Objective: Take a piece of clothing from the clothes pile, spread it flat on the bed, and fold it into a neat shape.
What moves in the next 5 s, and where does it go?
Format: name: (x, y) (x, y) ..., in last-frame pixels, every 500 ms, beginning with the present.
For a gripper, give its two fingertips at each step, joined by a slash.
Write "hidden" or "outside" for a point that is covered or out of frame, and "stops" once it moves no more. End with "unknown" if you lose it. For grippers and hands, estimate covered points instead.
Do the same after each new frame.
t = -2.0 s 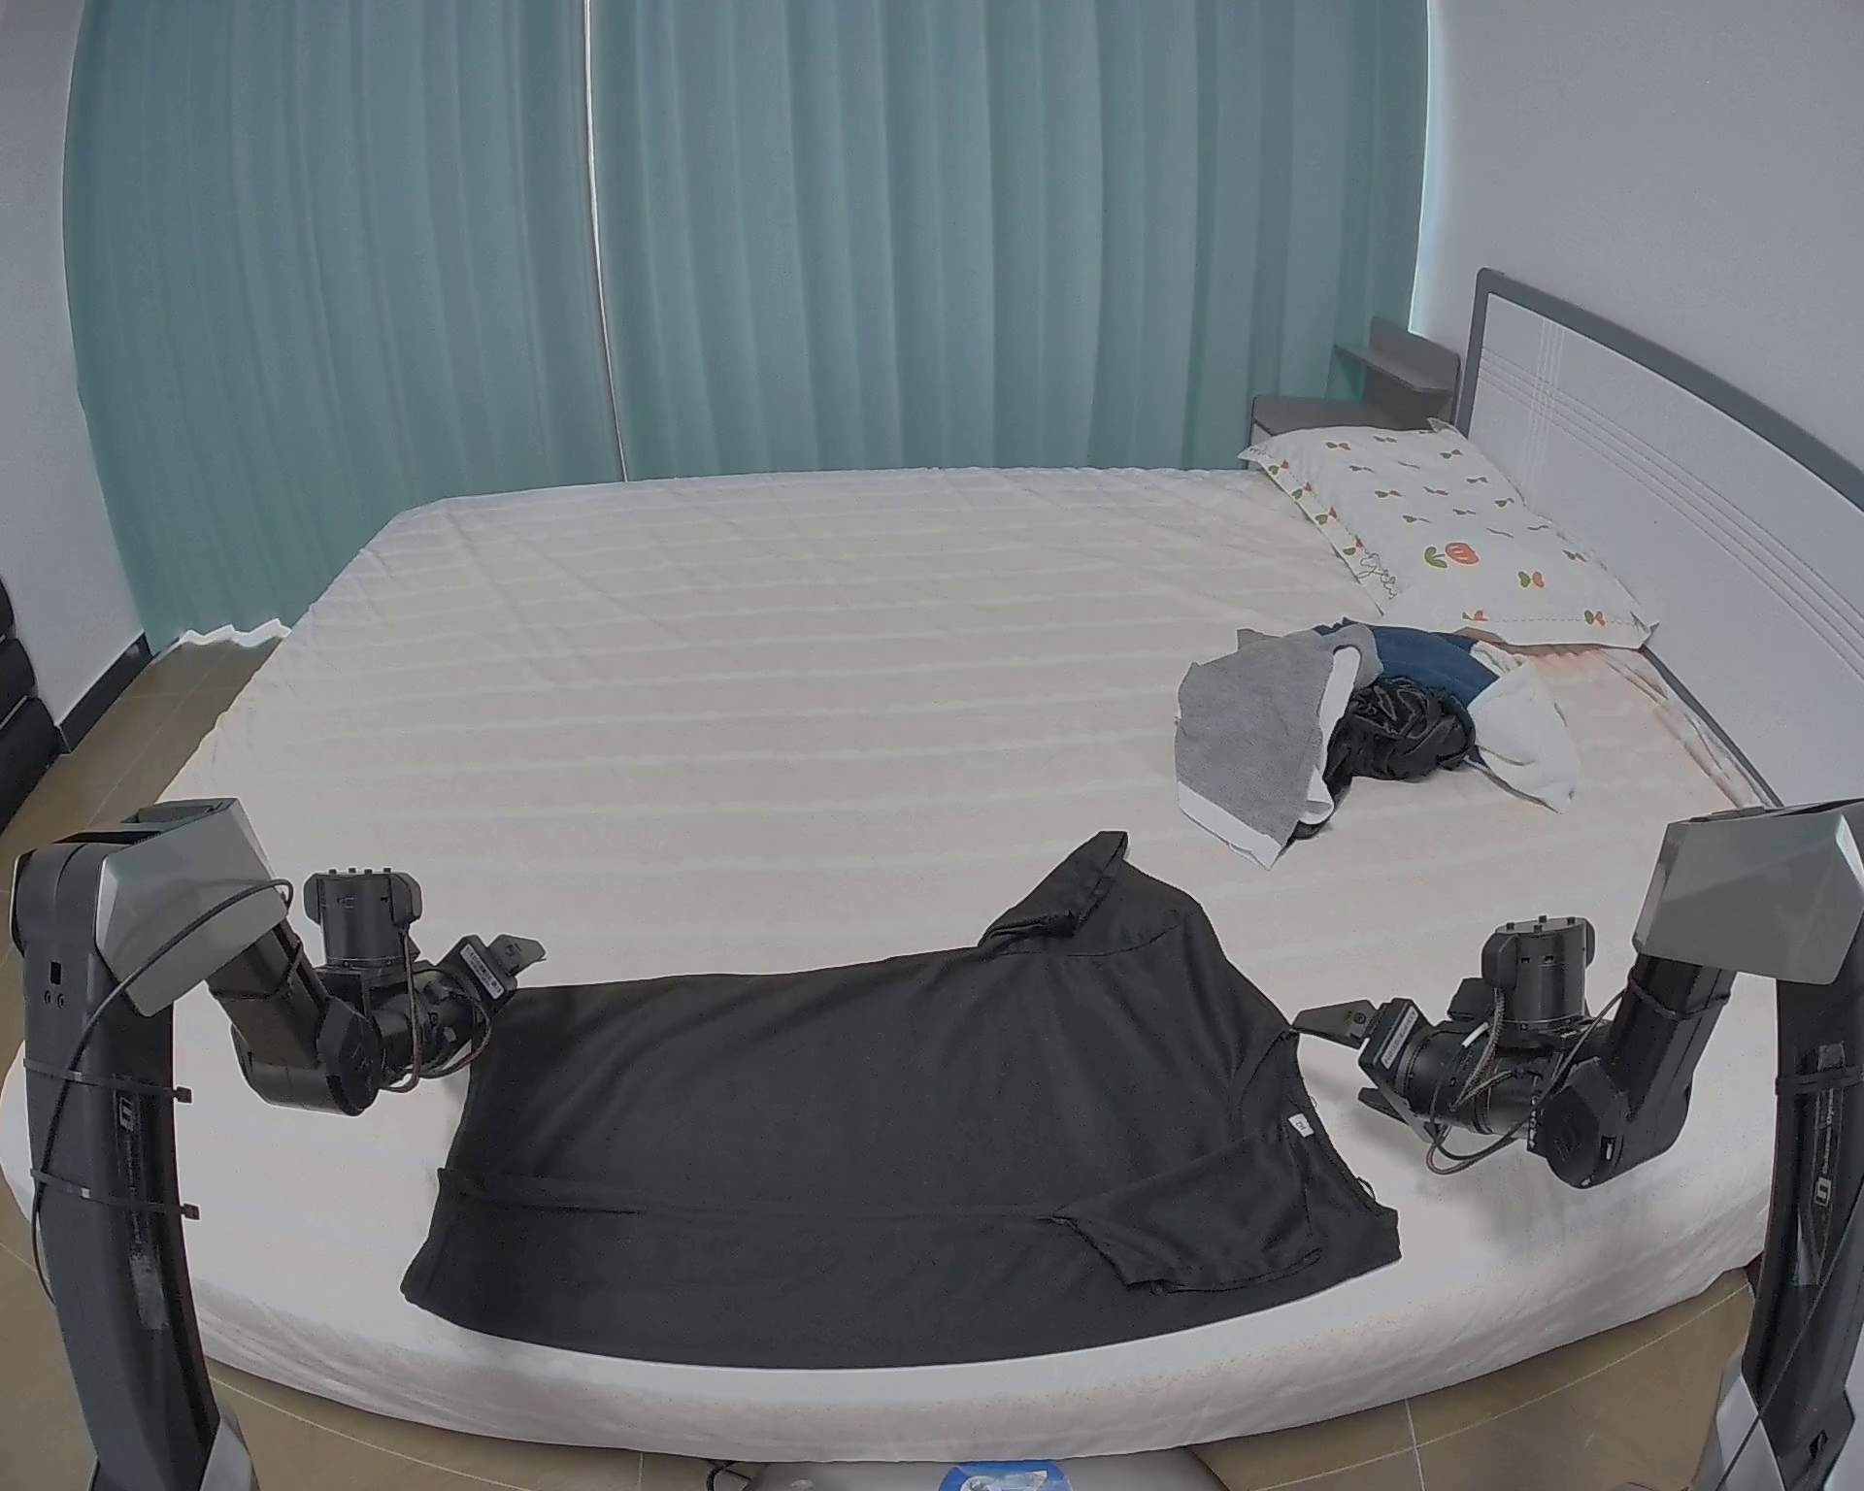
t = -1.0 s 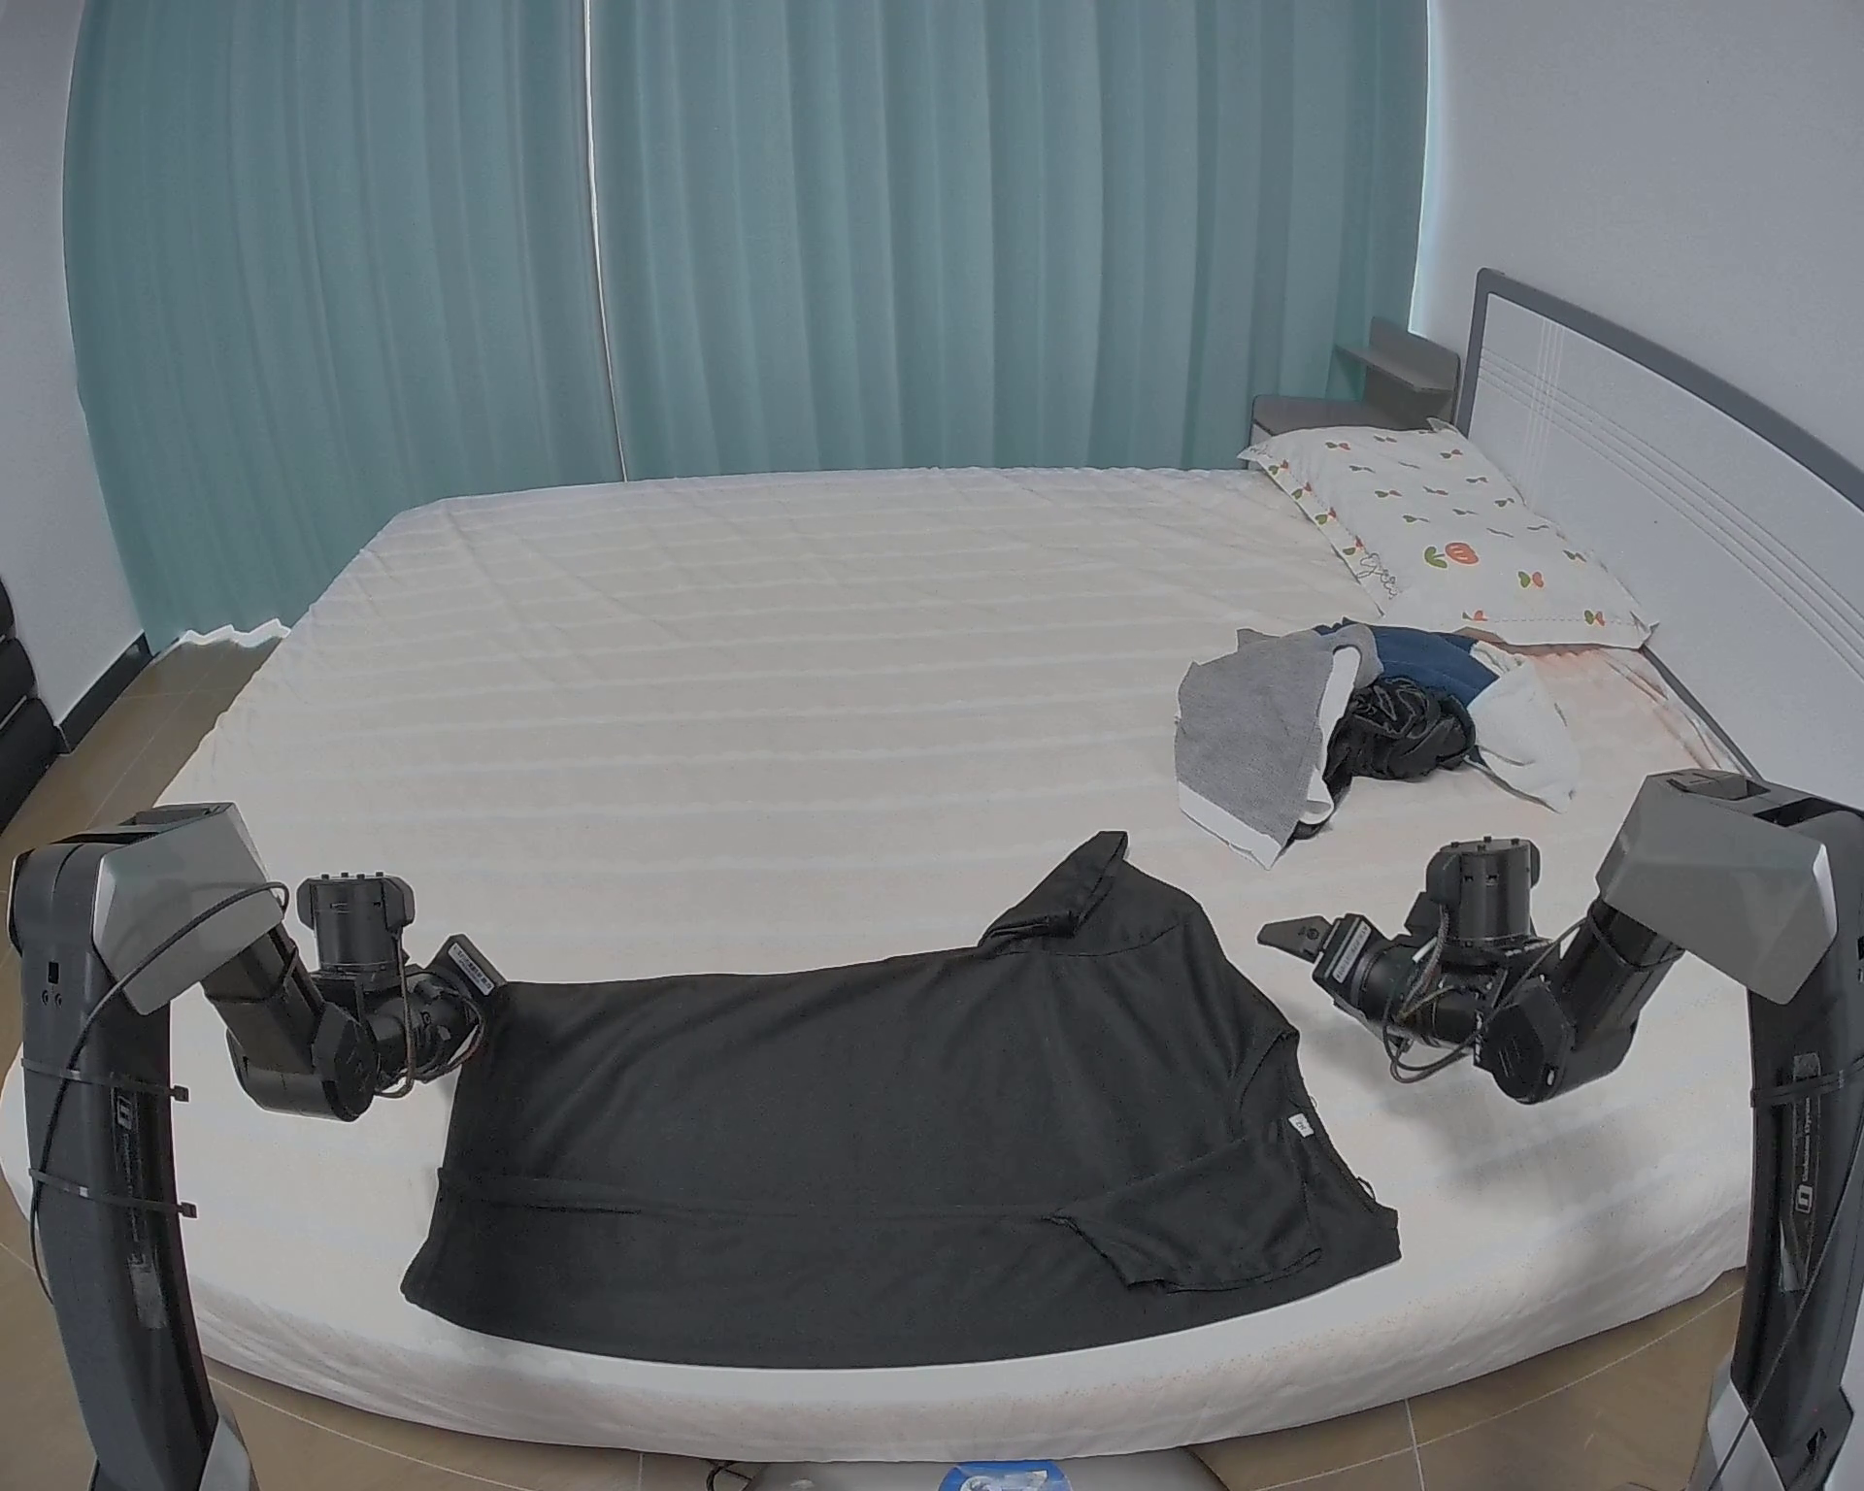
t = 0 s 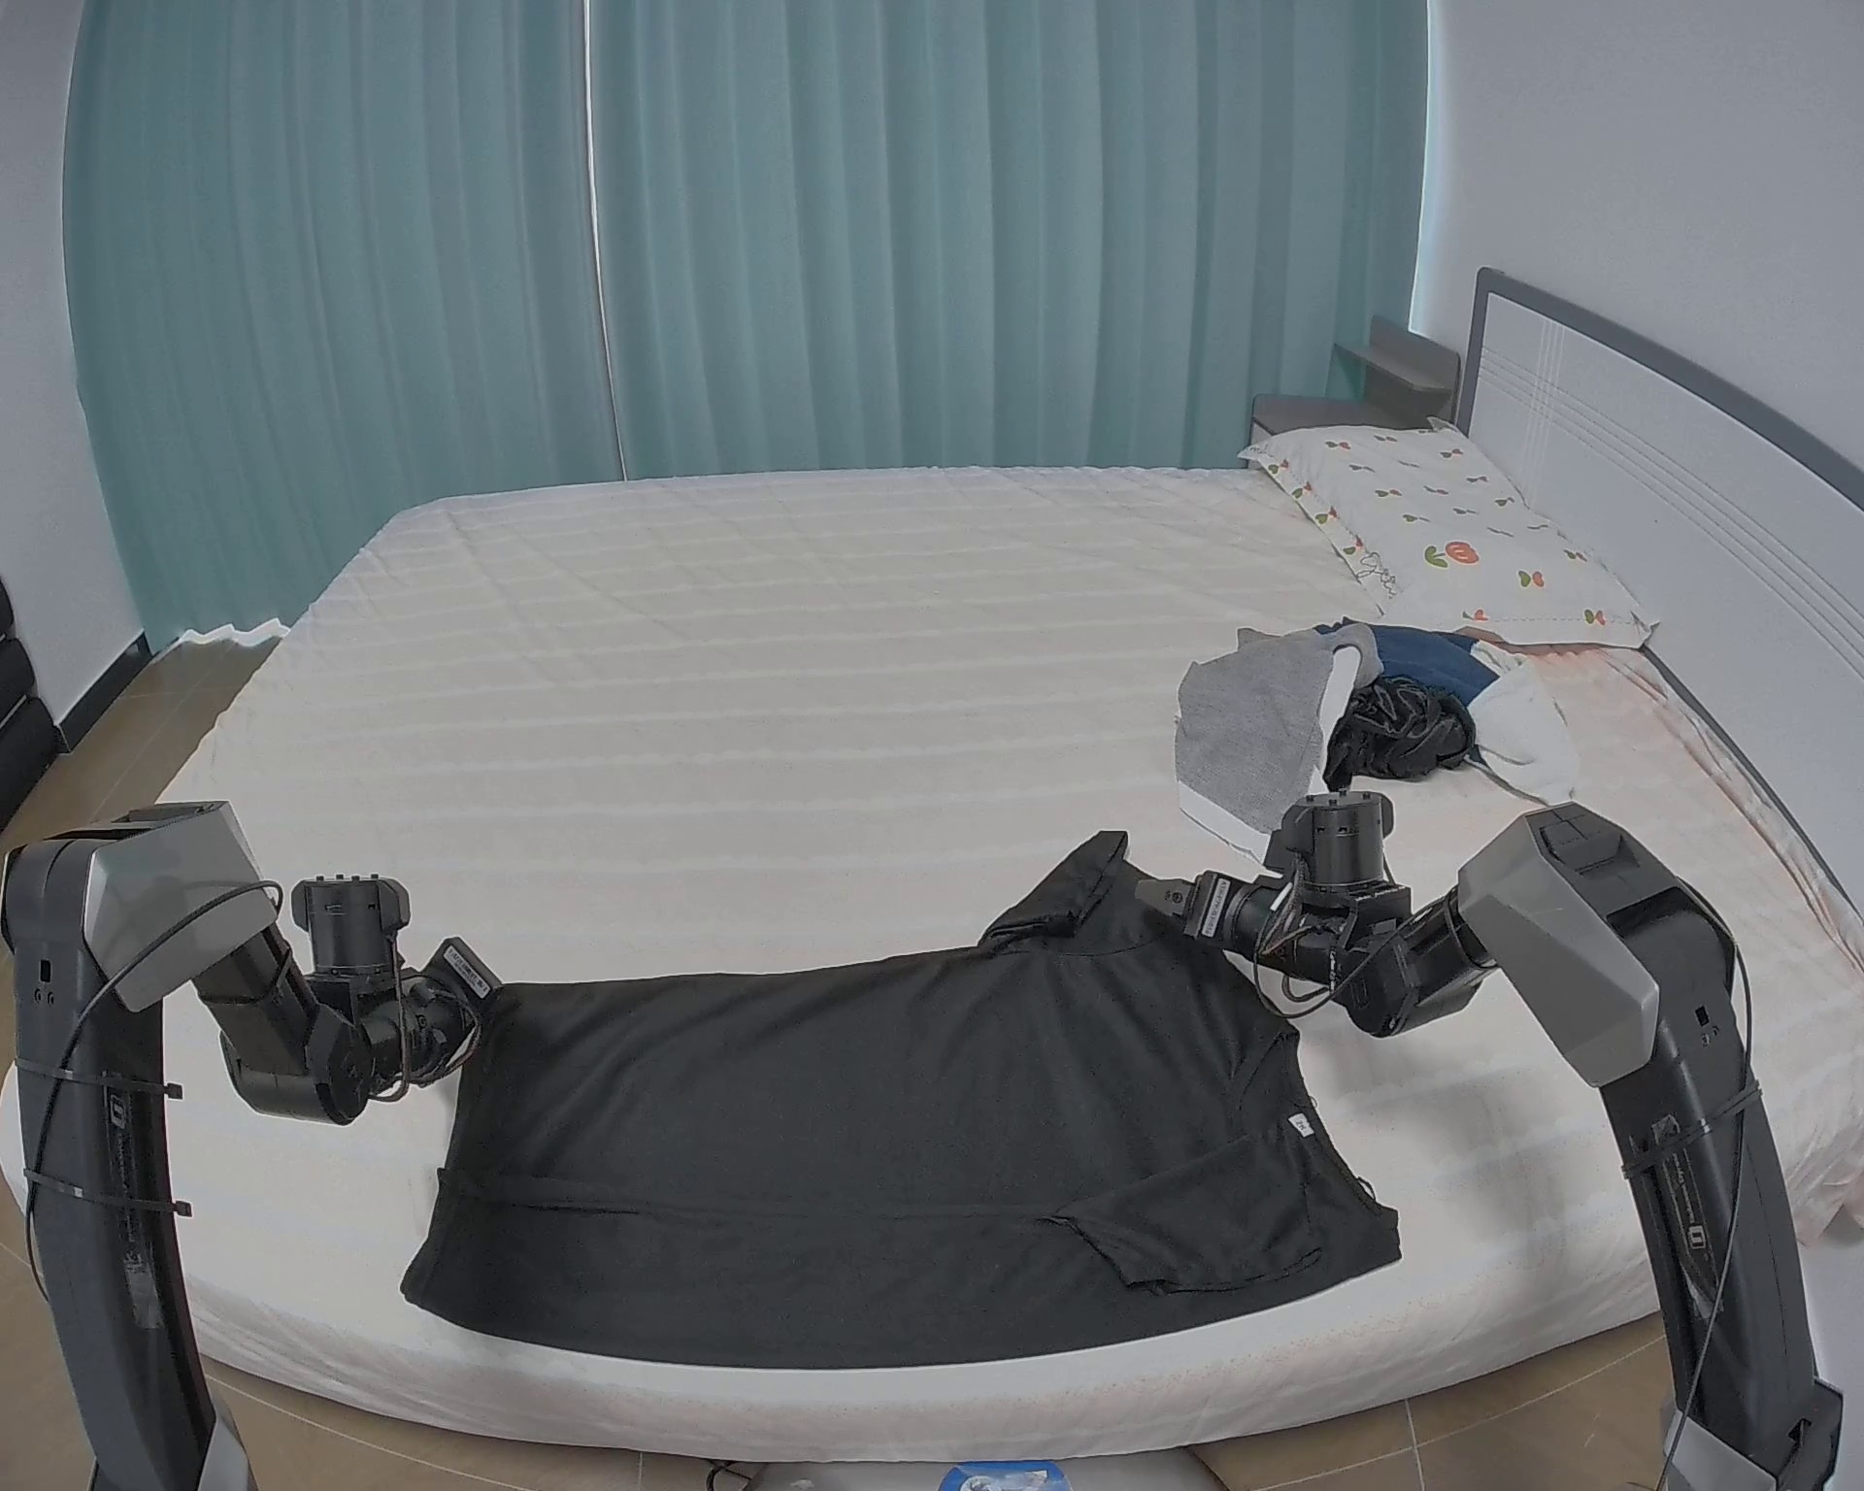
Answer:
black T-shirt: (900, 1133) (900, 1133) (894, 1127) (891, 1128) (891, 1144) (894, 1168) (896, 1183) (898, 1196) stops
robot's left gripper: (488, 994)/(492, 990) (488, 993)/(491, 988) (466, 964)/(469, 959) (458, 952)/(461, 948) (449, 971)/(452, 967) (414, 977)/(416, 973) (418, 1053)/(422, 1052) (434, 1133)/(464, 1135) (397, 1116)/(458, 1086) (405, 1093)/(464, 1024) (429, 1096)/(505, 1041)
robot's right gripper: (1148, 878)/(1234, 908) (1195, 894)/(1200, 896) (1226, 871)/(1231, 874) (1248, 871)/(1253, 874) (1272, 915)/(1276, 918) (1303, 972)/(1307, 973) (1315, 1079)/(1320, 1080) (1289, 1143)/(1326, 1145) (1276, 1072)/(1359, 1112) (1275, 1019)/(1347, 1082) (1259, 1022)/(1331, 1083)

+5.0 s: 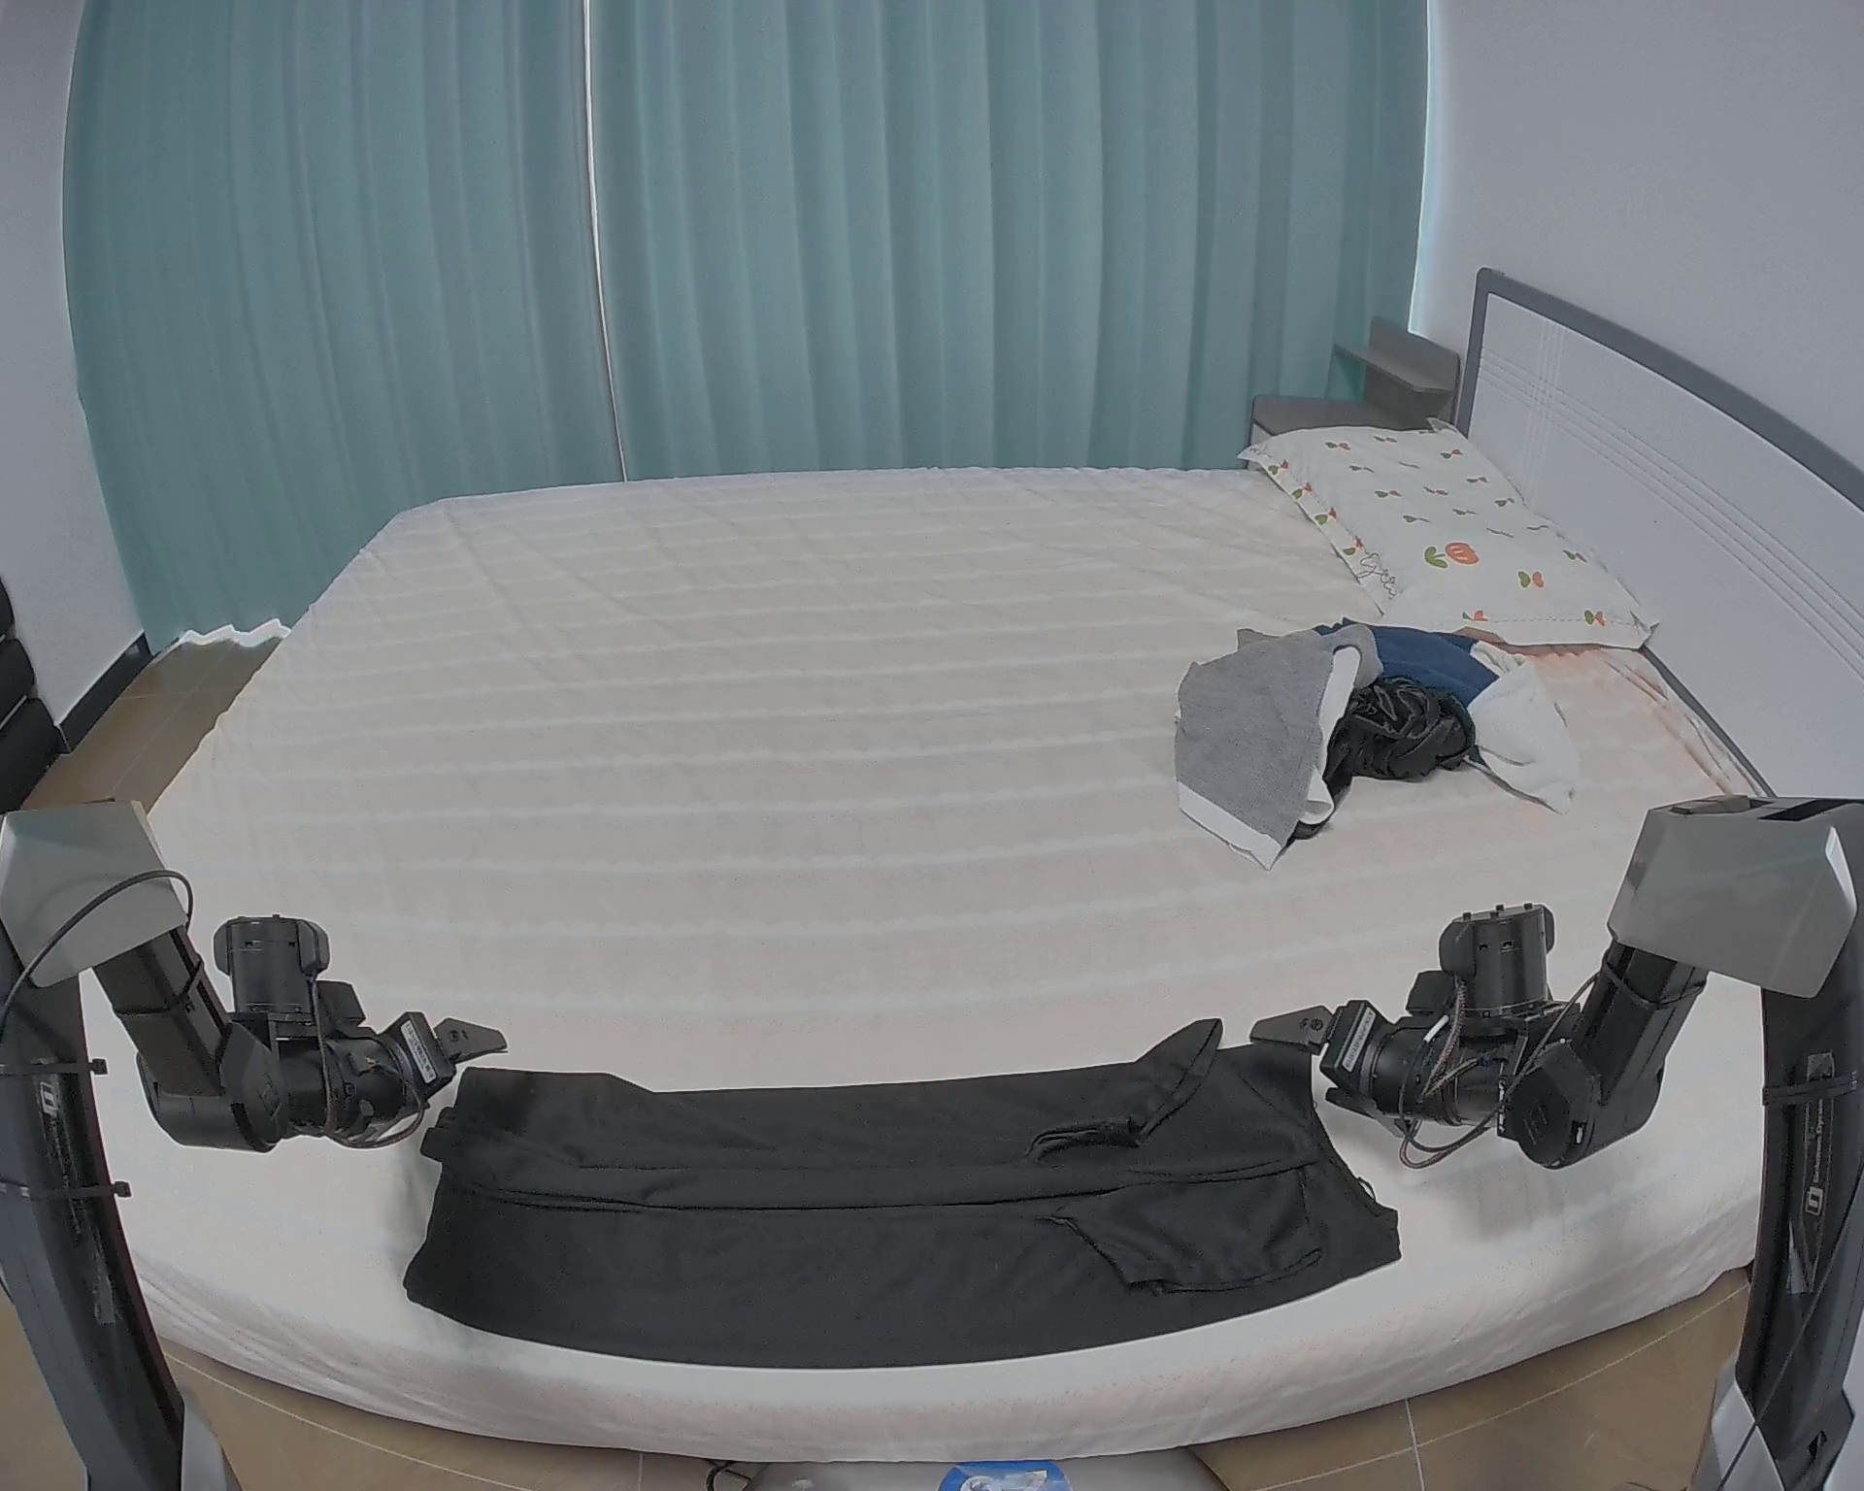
robot's left gripper: (429, 1096)/(505, 1041) (467, 1086)/(489, 1071) (449, 1073)/(453, 1069) (448, 1074)/(452, 1070) (444, 1080)/(457, 1070) (416, 1095)/(486, 1032) (417, 1070)/(477, 994) stops
robot's right gripper: (1259, 1022)/(1331, 1083) (1254, 1028)/(1327, 1088) (1253, 1019)/(1321, 1075) (1290, 1044)/(1294, 1047) (1302, 1033)/(1315, 1044) (1240, 978)/(1317, 1039) (1076, 1072)/(1181, 1114) (1034, 1061)/(1140, 1102) (1015, 944)/(1103, 1005) (1141, 1028)/(1240, 1059) (1176, 1049)/(1267, 1078)

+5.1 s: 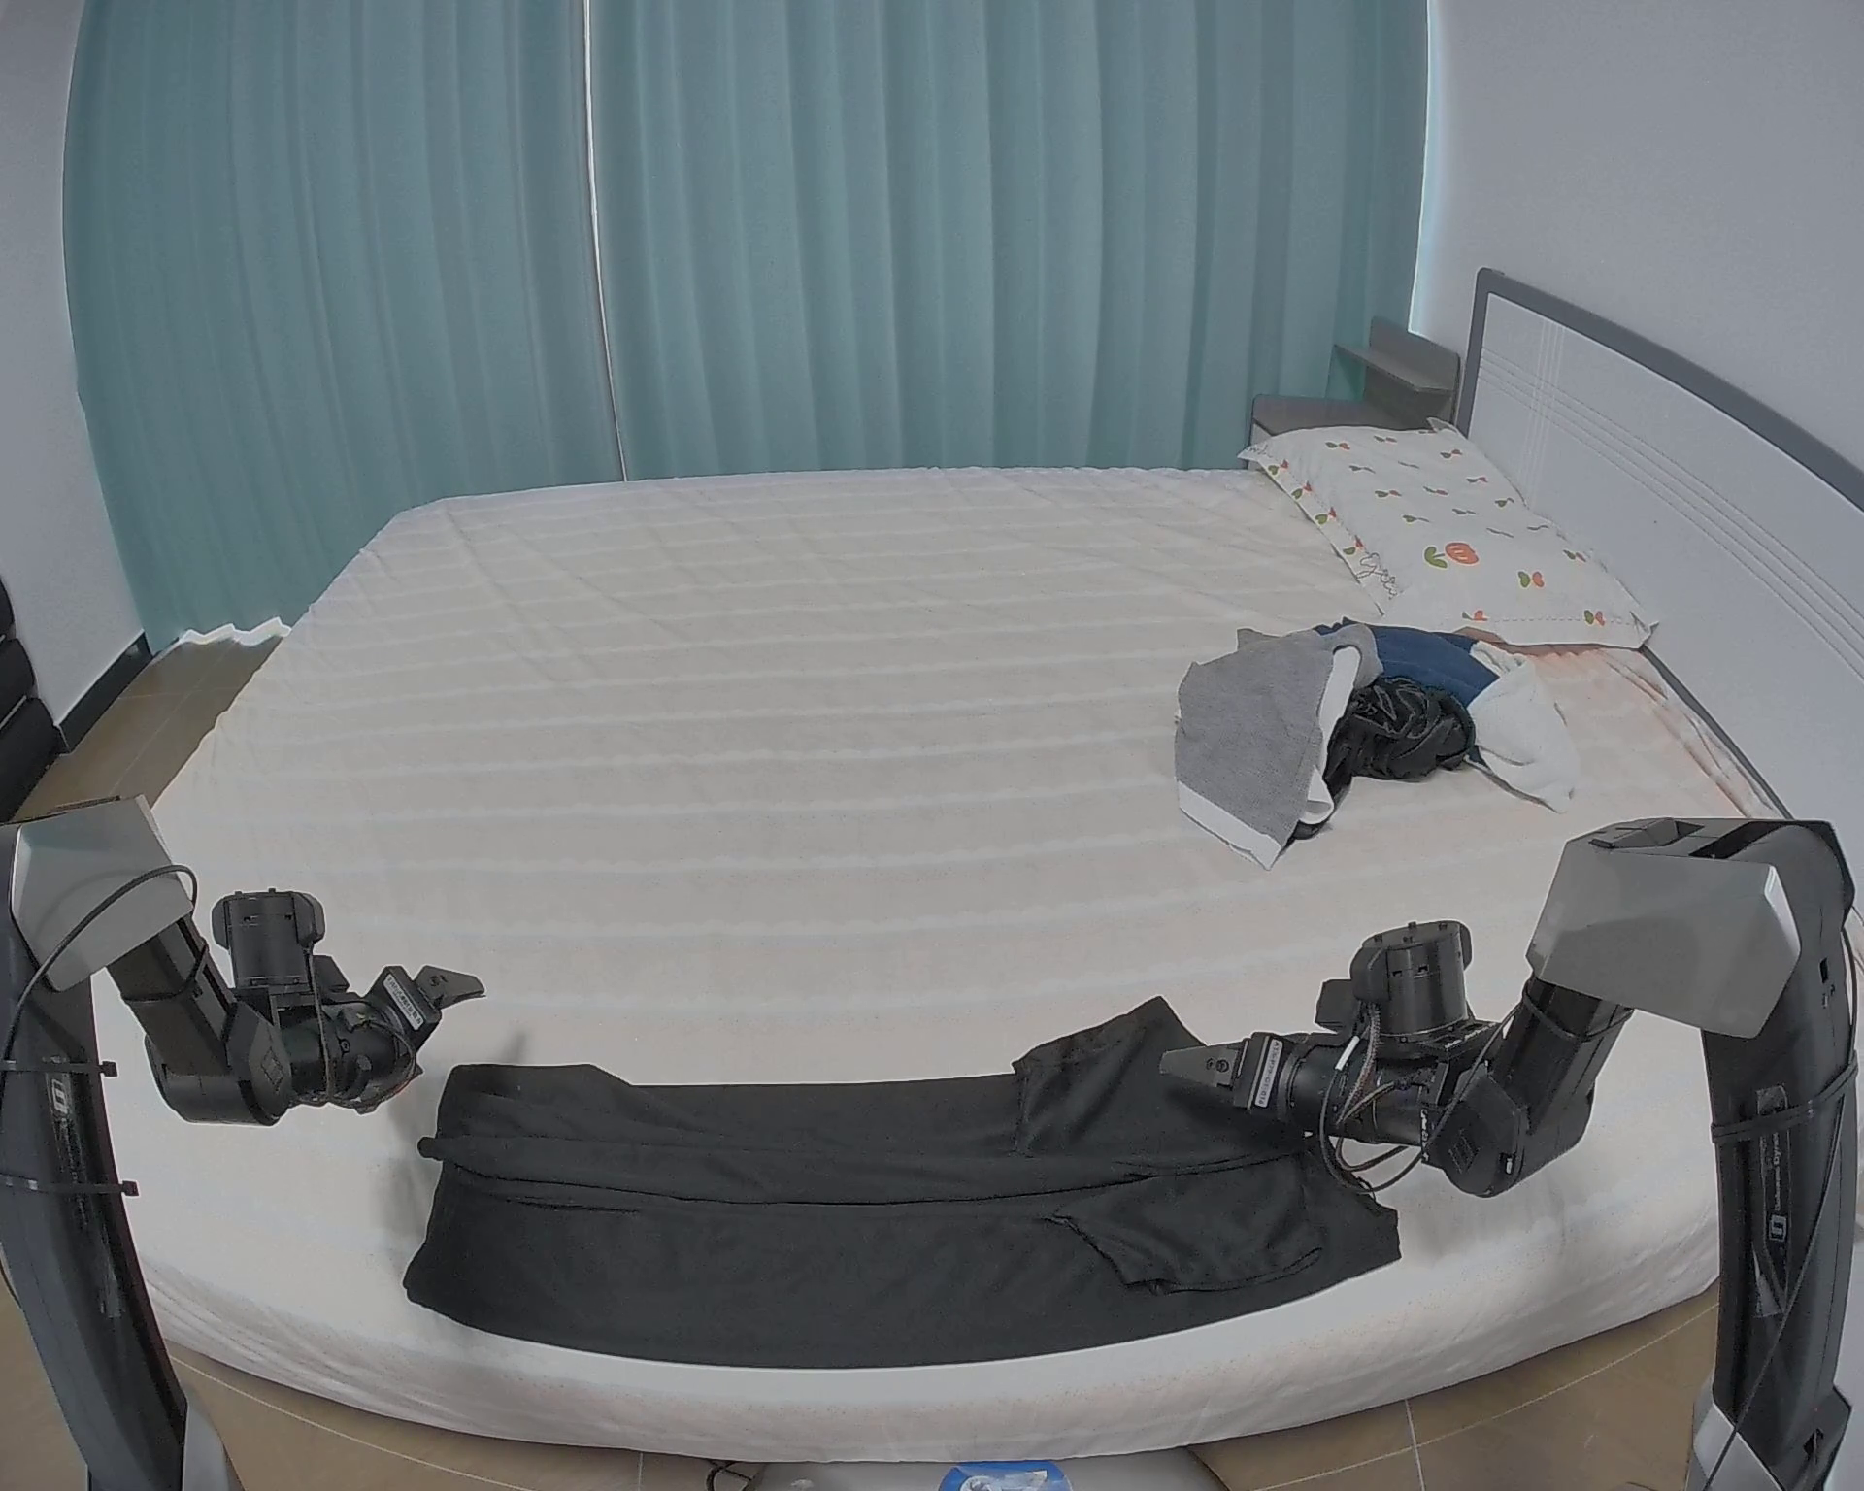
robot's left gripper: (418, 1063)/(479, 987) (418, 1063)/(479, 987) (418, 1063)/(479, 987) (418, 1063)/(479, 987) (408, 1040)/(468, 960) (402, 1118)/(473, 1041) (425, 1185)/(503, 1107) (442, 1135)/(447, 1131) (422, 1082)/(426, 1077) stops
robot's right gripper: (1172, 1050)/(1263, 1078) (1231, 1085)/(1236, 1087) (1270, 1118)/(1275, 1119) (1252, 1140)/(1296, 1142) (1231, 1039)/(1318, 1070) (1260, 1025)/(1348, 1065) (1281, 1041)/(1352, 1120) (1273, 1054)/(1349, 1130) (1253, 1054)/(1338, 1125) (1233, 1081)/(1314, 1141) (1272, 1138)/(1277, 1141)

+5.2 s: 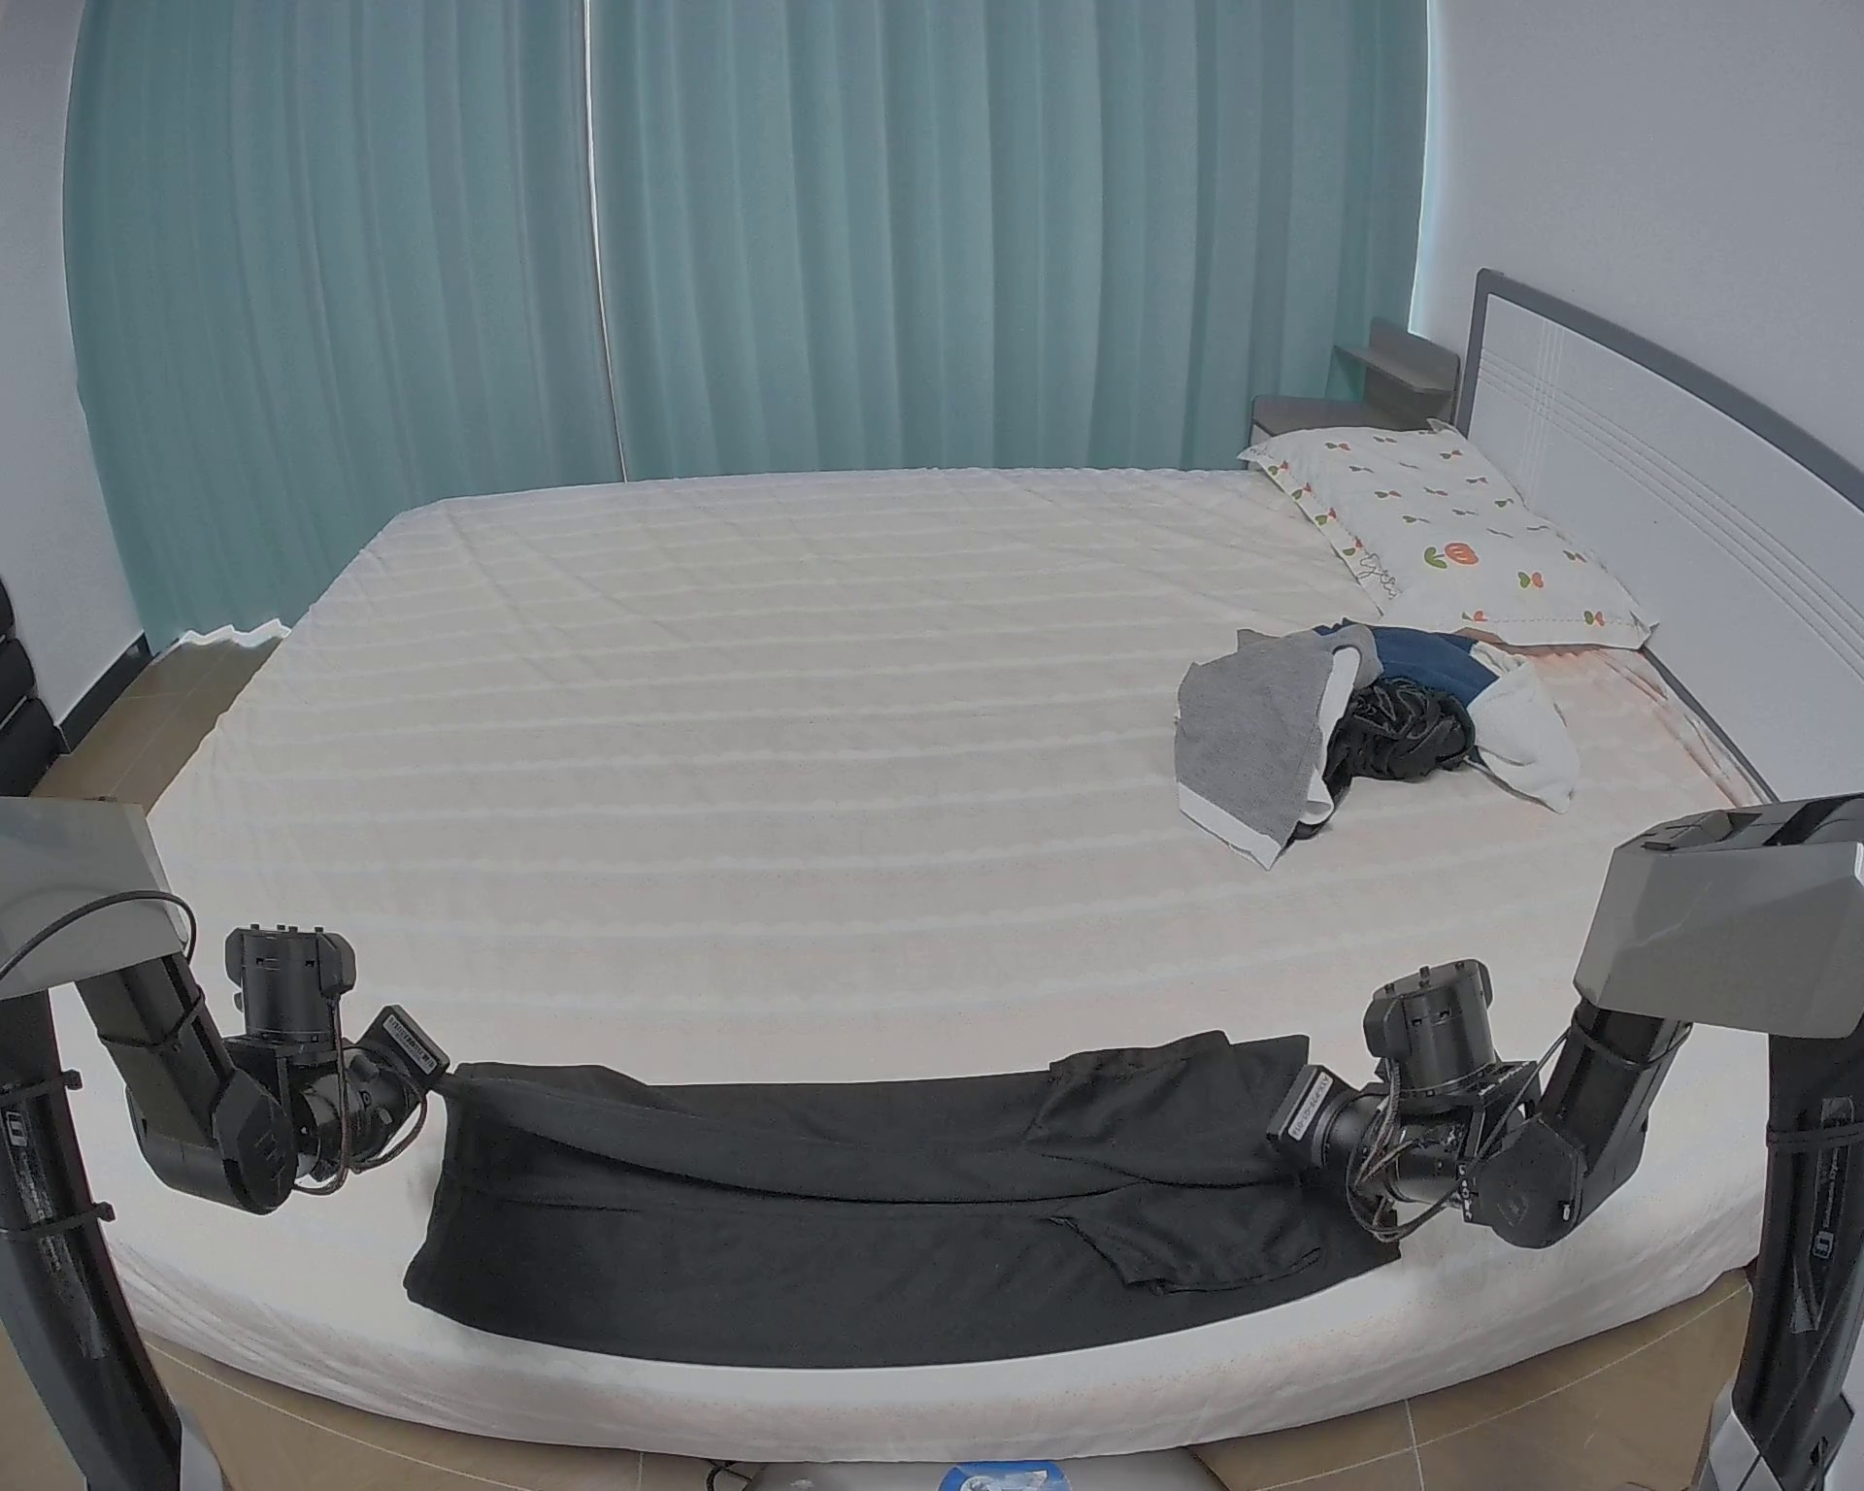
black T-shirt: (897, 1203) (882, 1139) (897, 1200) stops
robot's left gripper: (422, 1072)/(426, 1067) (400, 962)/(403, 956) (406, 1083)/(411, 1079) (423, 1164)/(428, 1161) (383, 1191)/(477, 1150) (380, 1110)/(447, 1038) (436, 1094)/(494, 1036) (441, 1081)/(444, 1077) (442, 1085)/(445, 1081) (436, 1093)/(446, 1079) (393, 1111)/(448, 1032)
robot's right gripper: (1277, 1115)/(1282, 1119) (1323, 901)/(1327, 905) (1328, 1036)/(1332, 1040) (1317, 1122)/(1322, 1124) (1276, 1084)/(1368, 1124) (1285, 1035)/(1366, 1086) (1275, 1042)/(1353, 1096) (1269, 991)/(1341, 1051) (1285, 1033)/(1289, 1036) (1291, 988)/(1327, 1021) (1283, 992)/(1351, 1056)

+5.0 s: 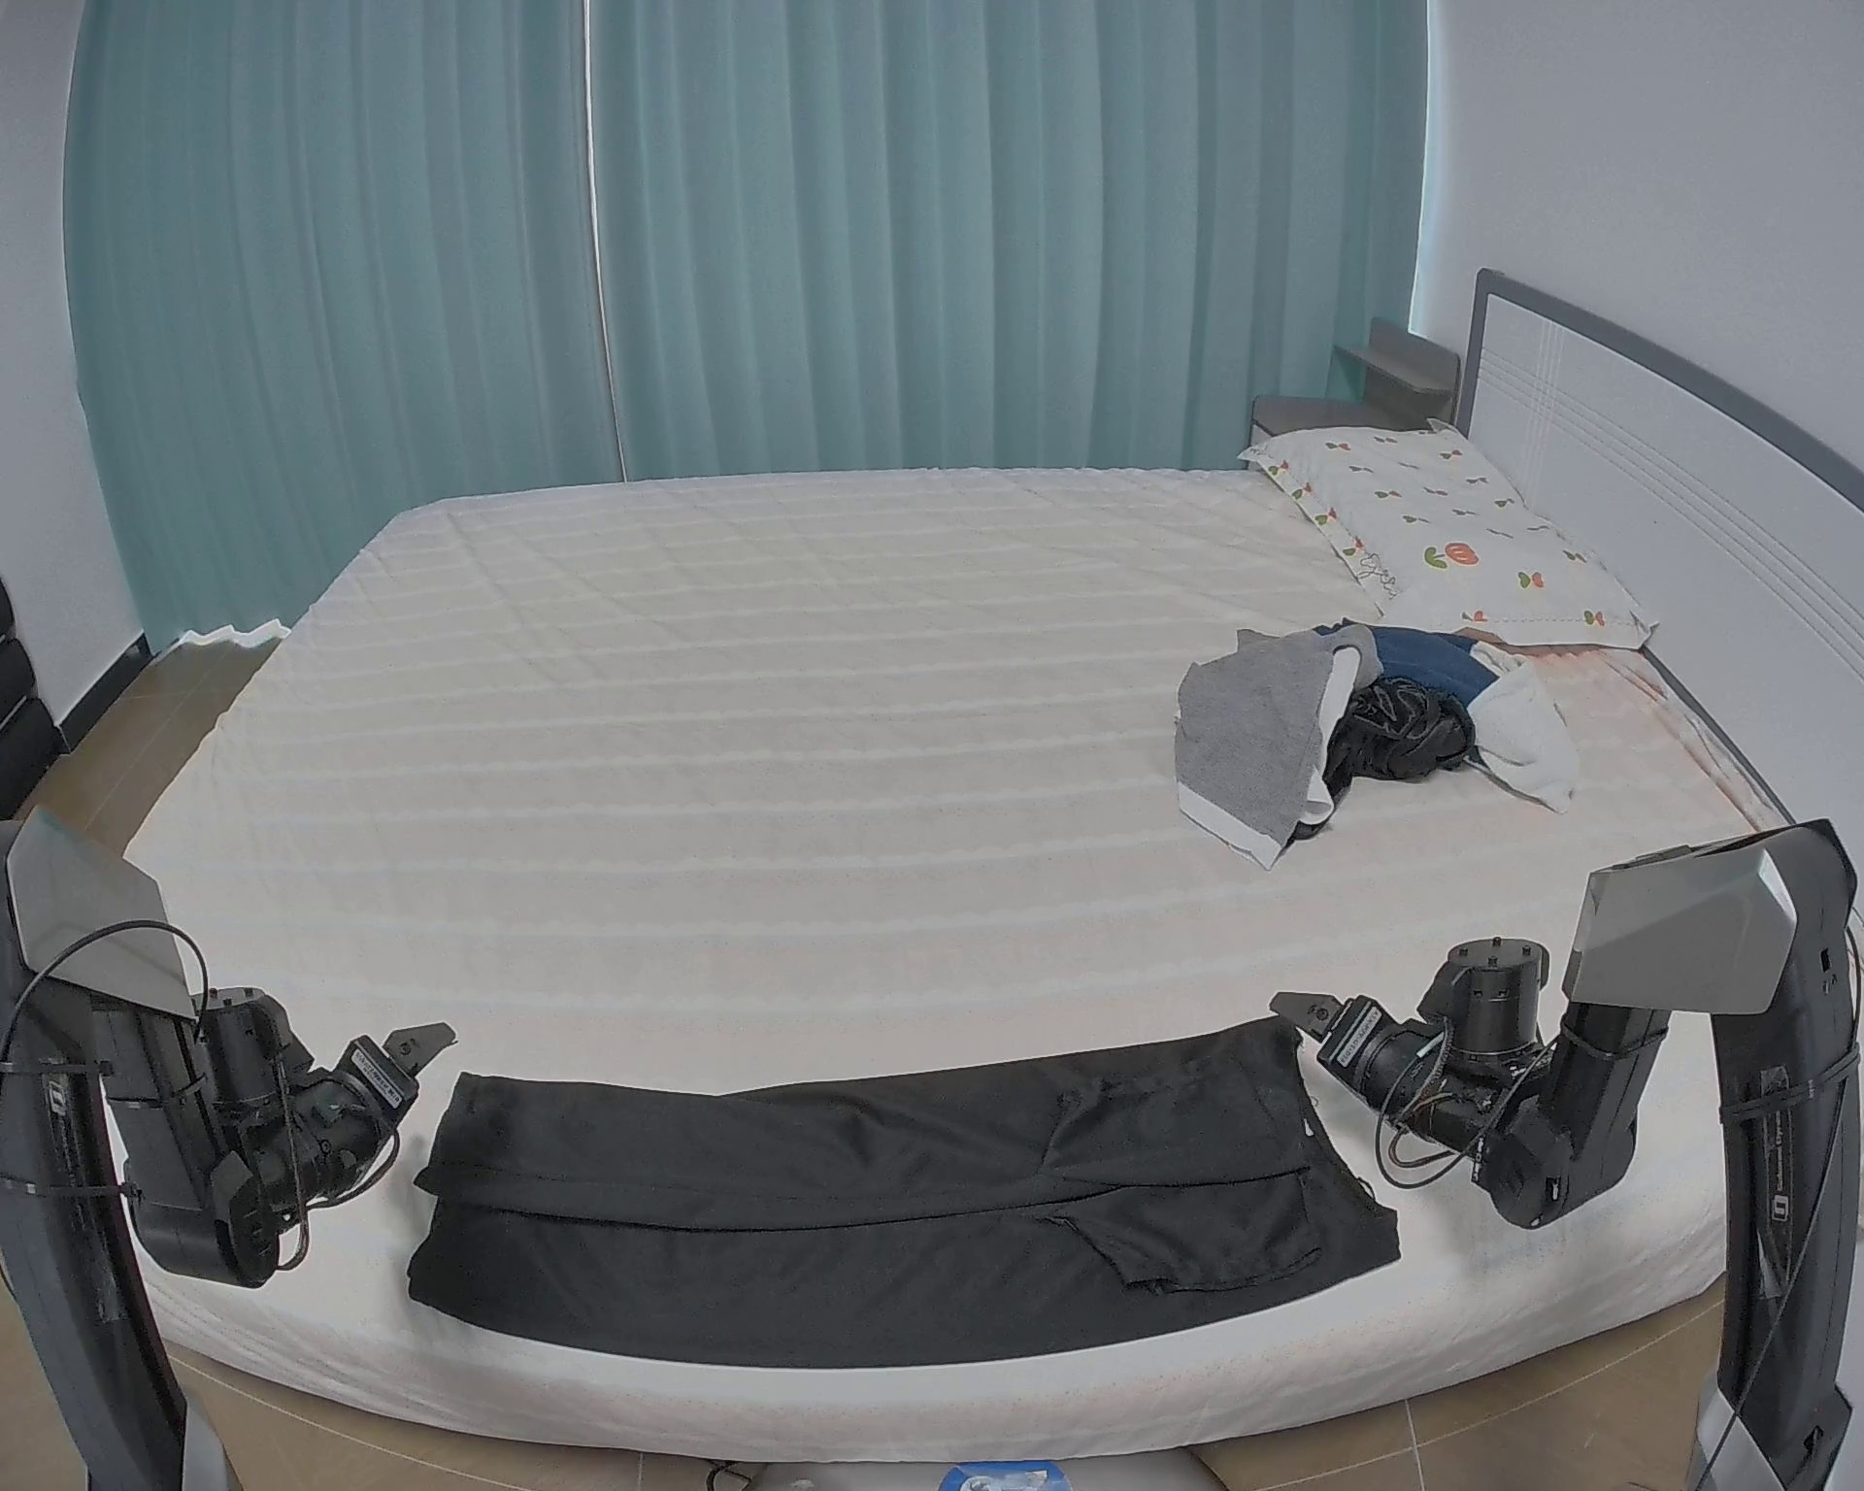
black T-shirt: (897, 1203) (900, 1180) (902, 1157) (903, 1147) stops
robot's left gripper: (393, 1111)/(448, 1032) (386, 1120)/(446, 1045) (399, 1092)/(468, 1027) (434, 1074)/(524, 1030) (444, 1081)/(541, 1053) (440, 1099)/(542, 1080) (451, 1113)/(555, 1096) (465, 1128)/(569, 1114) (471, 1134)/(575, 1121) (512, 1109)/(522, 1107) (510, 1104)/(520, 1102)
robot's right gripper: (1283, 992)/(1351, 1056) (1294, 983)/(1359, 1049) (1300, 979)/(1366, 1047) (1286, 998)/(1353, 1063) (1270, 1018)/(1340, 1081) stops

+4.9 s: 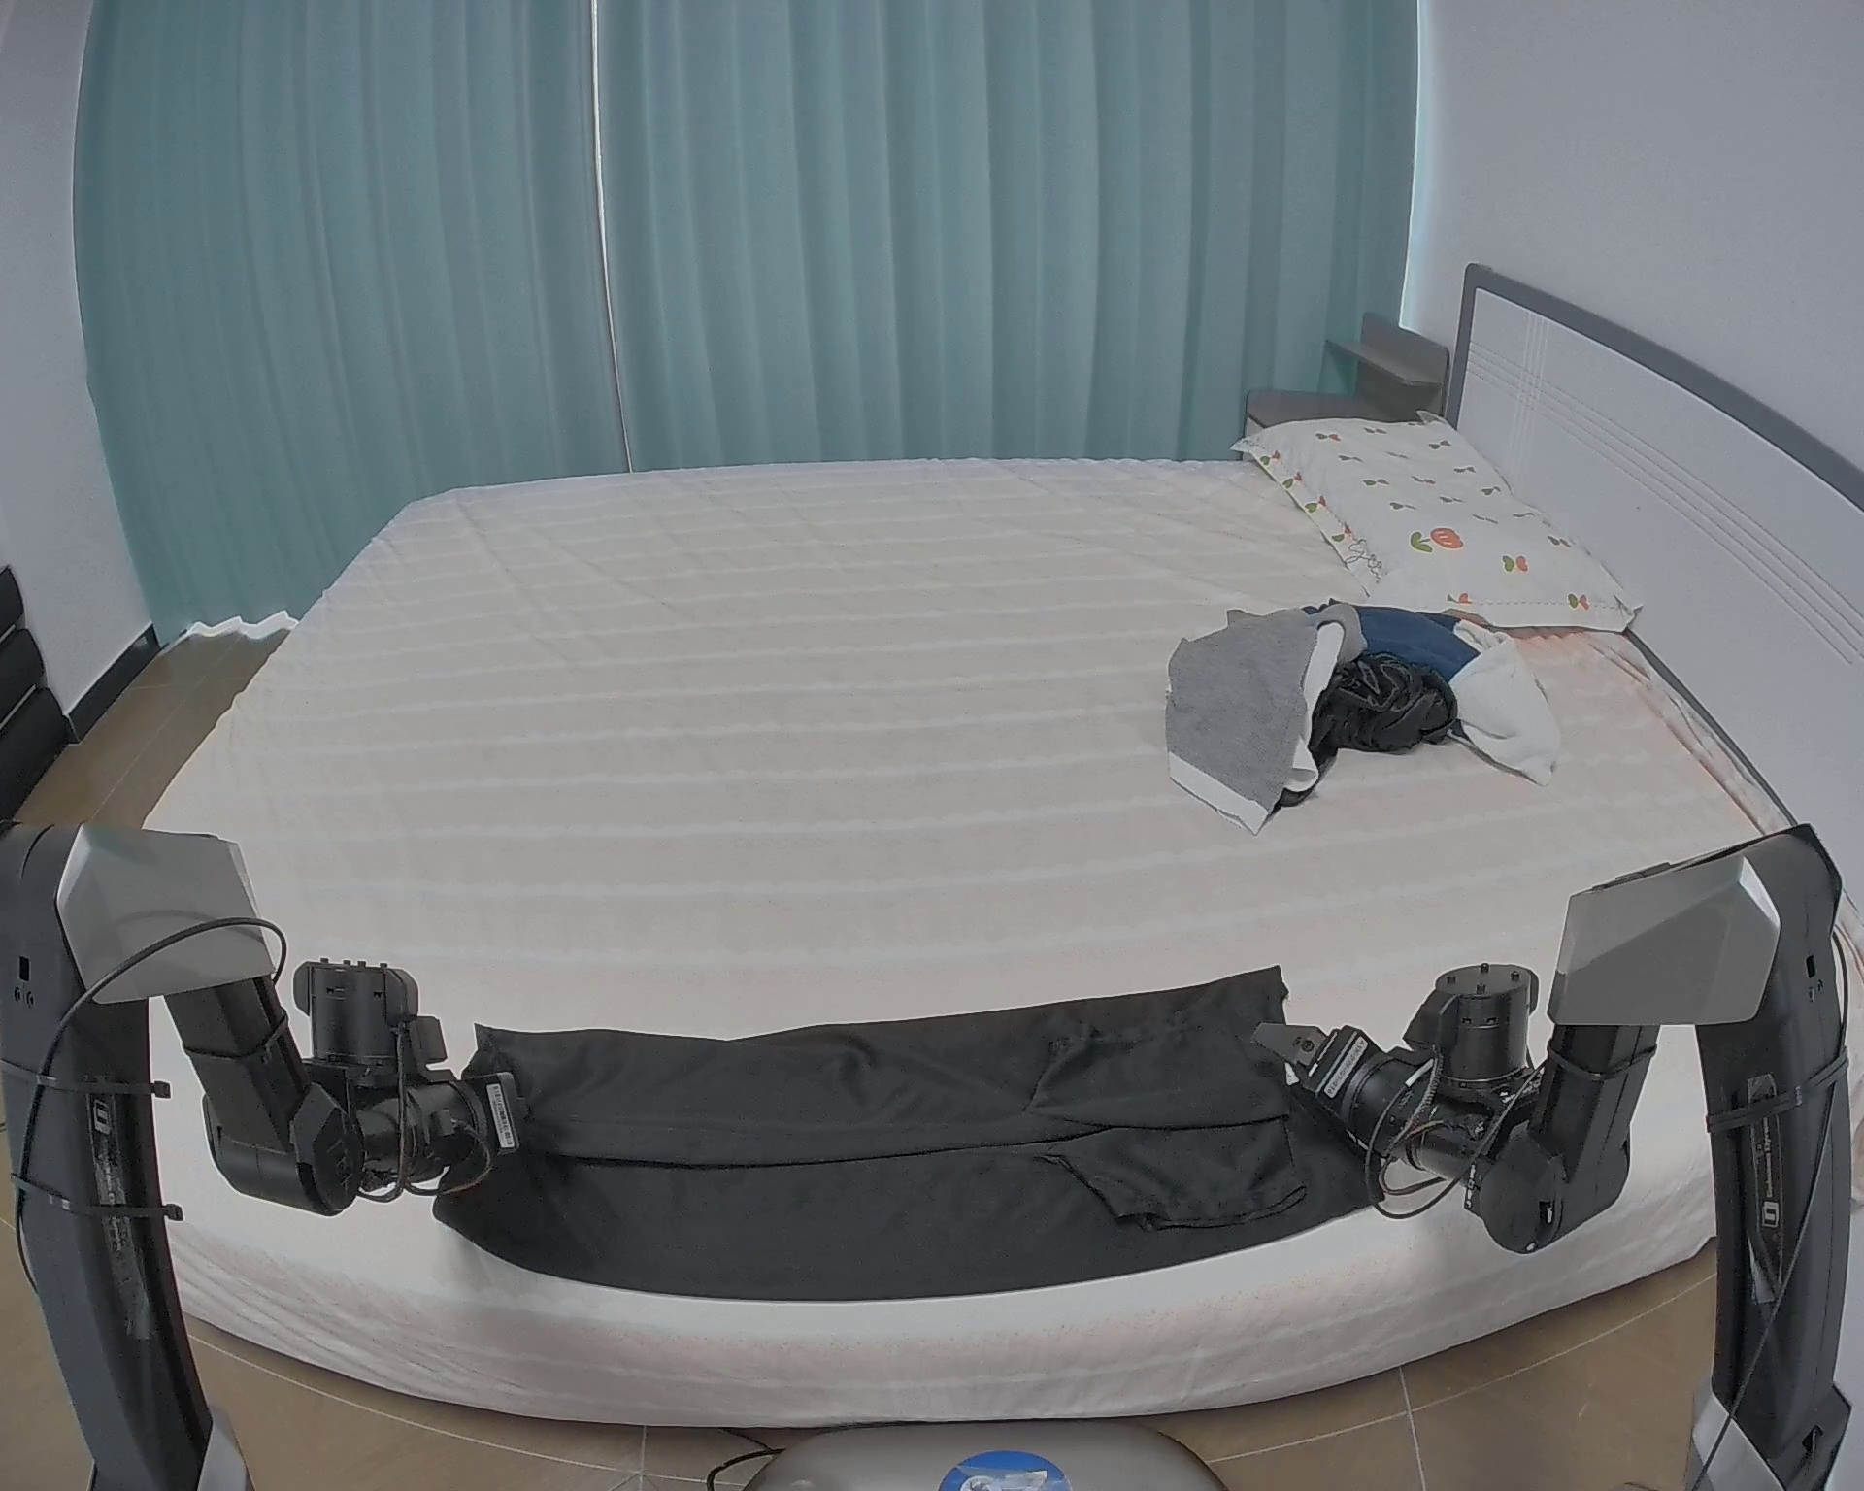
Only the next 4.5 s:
black T-shirt: (906, 1147) (909, 1107) (908, 1094) (884, 1092) (833, 1091) (773, 1086) (731, 1088) stops
robot's left gripper: (510, 1106)/(520, 1104) (510, 1087)/(520, 1085) (536, 1056)/(546, 1052) (548, 1039)/(559, 1035) (601, 1026)/(613, 1023) (709, 1002)/(722, 998) (785, 991)/(799, 986) (781, 1012)/(903, 940) (655, 1053)/(763, 969) (578, 1083)/(650, 977)
robot's right gripper: (1265, 1024)/(1335, 1086) (1283, 1003)/(1350, 1067) (1289, 996)/(1355, 1062) (1325, 970)/(1386, 1039) (1316, 978)/(1379, 1047) (1306, 987)/(1370, 1054) (1297, 991)/(1362, 1058) (1292, 997)/(1357, 1064) stops

